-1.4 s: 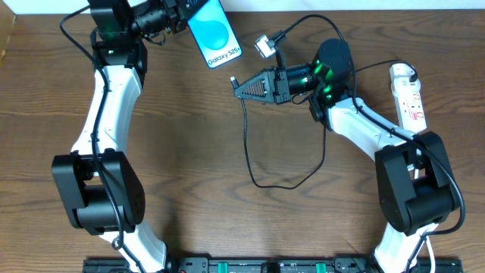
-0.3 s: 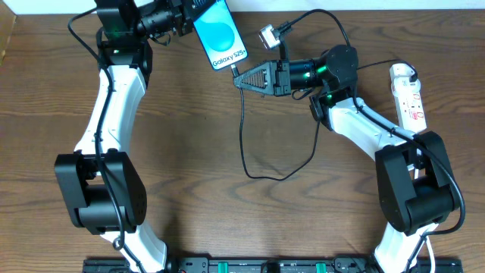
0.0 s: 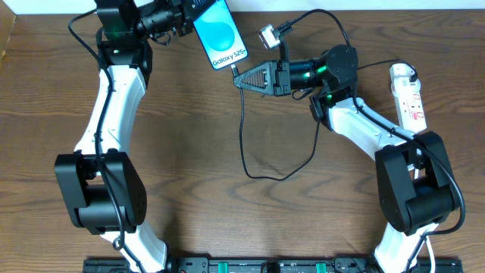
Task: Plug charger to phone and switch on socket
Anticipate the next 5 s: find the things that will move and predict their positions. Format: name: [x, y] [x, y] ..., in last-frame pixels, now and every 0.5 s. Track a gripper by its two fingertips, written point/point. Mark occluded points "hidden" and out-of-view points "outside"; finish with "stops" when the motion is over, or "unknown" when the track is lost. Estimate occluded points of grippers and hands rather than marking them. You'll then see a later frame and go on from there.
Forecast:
blue-screen Galaxy phone: [219, 32] [220, 32] [221, 33] [223, 35] [220, 39] [216, 55] [219, 76] [230, 96] [251, 117] [275, 133] [276, 137]
black charging cable: [314, 149] [314, 149] [314, 149] [314, 149] [314, 149] [313, 152] [314, 157] [321, 162] [336, 168] [346, 171] [350, 173]
left gripper: [214, 1]/[216, 6] [216, 1]/[218, 6] [218, 1]/[219, 7] [222, 1]/[223, 7] [223, 3]/[223, 10] [220, 23]/[218, 28] [224, 51]/[219, 55] [235, 73]/[225, 77] [257, 96]/[246, 101] [281, 113]/[270, 116] [282, 118]/[270, 121]
right gripper: [234, 80]/[236, 84] [234, 80]/[236, 84] [234, 80]/[236, 84] [234, 77]/[237, 81] [245, 65]/[247, 71] [266, 75]/[268, 81] [282, 98]/[286, 101] [296, 104]/[300, 107] [284, 98]/[288, 102] stops

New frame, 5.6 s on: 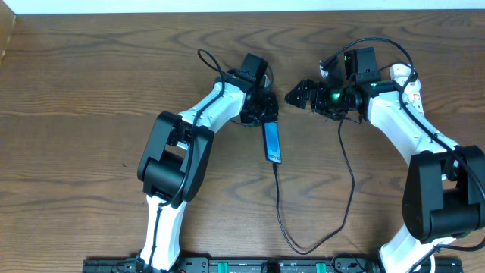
blue-screen Galaxy phone: [271, 136] [274, 136] [276, 136] [266, 128] stops
left gripper: [277, 118]/[265, 121] [279, 117]/[265, 121] [280, 116]/[264, 121] [266, 108]/[251, 114] [245, 95]/[235, 106] [221, 81]/[218, 99] [207, 72]/[208, 94] stops
right gripper: [285, 97]/[288, 101] [285, 97]/[288, 101] [285, 98]/[288, 101] [285, 98]/[288, 102] [286, 98]/[289, 102] [287, 98]/[290, 102] [288, 99]/[291, 102] [287, 99]/[290, 102] [332, 70]/[333, 80] [410, 50]/[409, 66] [436, 75]/[440, 81]

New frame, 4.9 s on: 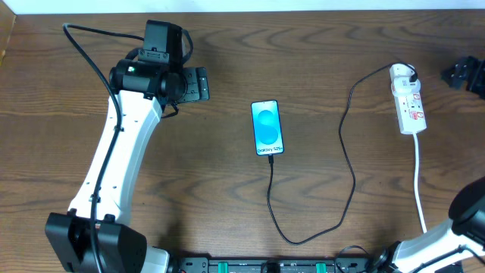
left gripper: [205, 71]/[208, 96] [205, 71]/[208, 96] [205, 71]/[208, 96] [205, 71]/[208, 96] [205, 71]/[208, 96] [205, 71]/[208, 96] [205, 71]/[208, 96] [205, 71]/[208, 96] [205, 71]/[208, 96] [206, 73]/[208, 98] [214, 103]/[218, 127]
right gripper: [442, 74]/[446, 80] [408, 80]/[411, 84] [399, 79]/[402, 83] [393, 84]/[396, 88] [391, 84]/[394, 88] [389, 82]/[392, 86] [384, 84]/[388, 88] [414, 77]/[411, 87] [449, 55]/[430, 79] [454, 52]/[432, 77] [454, 52]/[432, 77]

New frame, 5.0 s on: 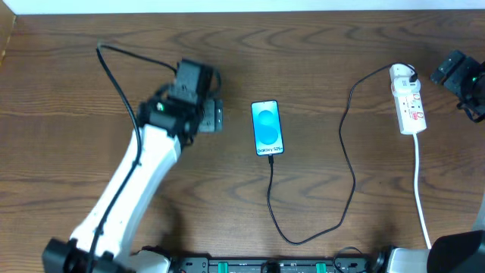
left gripper: [218, 102]/[220, 128] [155, 112]/[196, 111] [135, 127]/[174, 120] [123, 143]/[161, 131] [125, 154]/[162, 143] [133, 154]/[171, 148] [135, 153]/[174, 149] stops
right gripper: [454, 52]/[432, 77] [454, 52]/[432, 77] [454, 52]/[432, 77] [454, 52]/[432, 77] [454, 52]/[432, 77] [454, 52]/[432, 77] [454, 52]/[432, 77] [454, 52]/[432, 77] [454, 52]/[432, 77] [452, 55]/[431, 81] [437, 78]/[417, 101]

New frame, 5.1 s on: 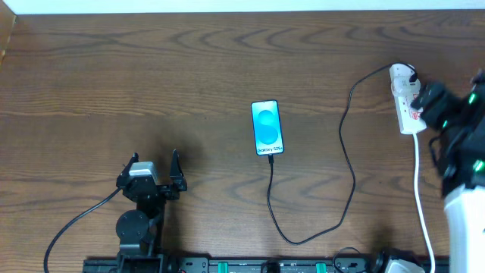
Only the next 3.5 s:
right gripper: [433, 83]/[413, 105] [451, 148]/[409, 131] [433, 162]/[390, 150] [433, 155]/[385, 147] stops

